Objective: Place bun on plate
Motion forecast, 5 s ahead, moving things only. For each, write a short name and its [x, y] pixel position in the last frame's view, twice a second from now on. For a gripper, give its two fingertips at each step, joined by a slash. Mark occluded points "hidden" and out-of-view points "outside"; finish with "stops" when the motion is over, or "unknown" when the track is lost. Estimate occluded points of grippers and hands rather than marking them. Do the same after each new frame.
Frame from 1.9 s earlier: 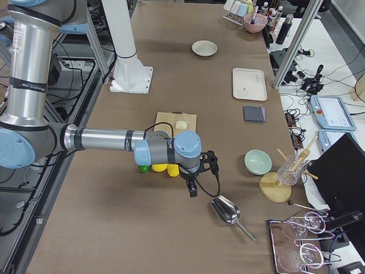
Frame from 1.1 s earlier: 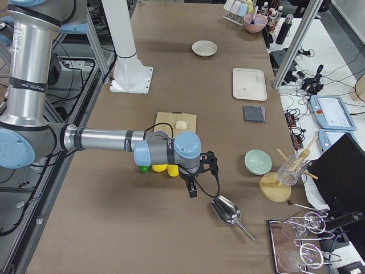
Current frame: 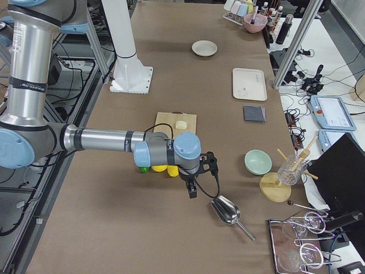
round cream plate: [204, 49] [204, 49] [204, 49] [204, 49] [204, 49] [204, 49] [204, 49] [204, 49] [202, 55] [200, 62] [198, 70]
robot's left gripper: outside outside outside outside [202, 11]/[200, 16] [204, 29]/[202, 33] [205, 37]/[203, 40] [204, 41]/[203, 43] [204, 42]/[204, 42] [202, 53]/[202, 53] [194, 67]/[194, 67]
robot's right gripper: [187, 174]/[192, 194] [186, 175]/[190, 194] [185, 174]/[189, 193] [182, 172]/[186, 192] [181, 170]/[185, 189] [181, 170]/[184, 190] [181, 169]/[184, 189] [181, 169]/[184, 189] [181, 169]/[184, 189] [185, 165]/[187, 185] [192, 145]/[195, 163]

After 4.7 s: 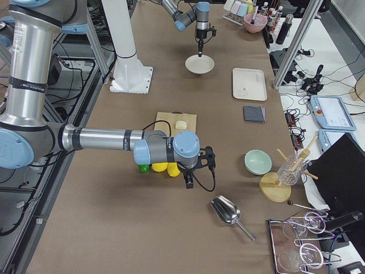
round cream plate: [200, 64] [198, 73] [196, 81] stops
small pale bun: [181, 125] [181, 125] [181, 125] [181, 125] [181, 125] [181, 124] [185, 110] [190, 93] [193, 81] stops
robot's left gripper: [198, 59]/[198, 59] [195, 70]/[194, 70] [196, 73]/[196, 73] [196, 72]/[196, 73] [197, 69]/[196, 73] [197, 69]/[196, 73] [197, 68]/[197, 73] [201, 54]/[200, 58] [201, 36]/[200, 40] [202, 33]/[201, 36] [202, 32]/[201, 36]
robot's right gripper: [186, 161]/[190, 181] [194, 135]/[196, 152] [193, 113]/[193, 127] [186, 113]/[185, 125] [183, 118]/[182, 129] [182, 121]/[182, 128] [184, 116]/[184, 120] [191, 94]/[191, 98] [196, 79]/[196, 83] [194, 79]/[194, 83] [193, 81]/[193, 85]

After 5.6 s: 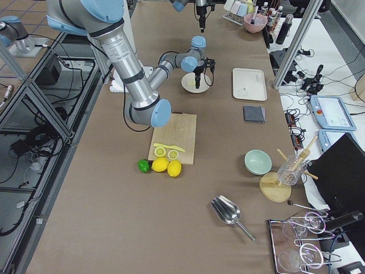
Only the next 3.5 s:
robot's left gripper: [203, 28]/[202, 32] [203, 8]/[200, 13] outside/[195, 5] outside/[195, 4] outside/[198, 1] outside stops
robot's right gripper: [198, 79]/[197, 88] [210, 106]/[214, 119] [206, 150]/[211, 167] [195, 180]/[201, 199] [193, 187]/[198, 207] [193, 189]/[198, 209] stops

